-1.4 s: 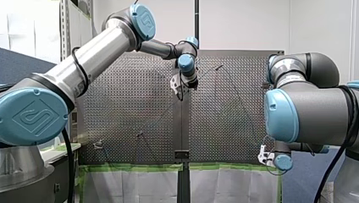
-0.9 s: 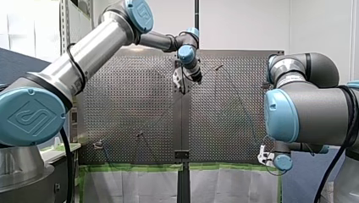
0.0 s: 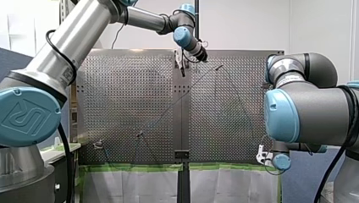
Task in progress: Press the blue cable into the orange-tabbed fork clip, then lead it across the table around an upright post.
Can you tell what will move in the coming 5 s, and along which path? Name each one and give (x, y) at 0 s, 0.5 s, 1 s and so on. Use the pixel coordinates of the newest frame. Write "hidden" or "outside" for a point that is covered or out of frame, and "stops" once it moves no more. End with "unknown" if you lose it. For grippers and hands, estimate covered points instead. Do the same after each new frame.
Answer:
robot's left gripper: (205, 57) (213, 62) (212, 62) (208, 63) (203, 63) (202, 63) (202, 63) (201, 51) (200, 40) (201, 48) (199, 59)

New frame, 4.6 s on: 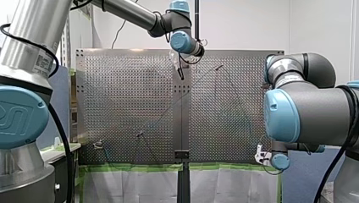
robot's left gripper: (200, 51) (198, 61) (194, 70) (189, 79) (177, 97) (168, 105) (159, 118) (157, 121) stops

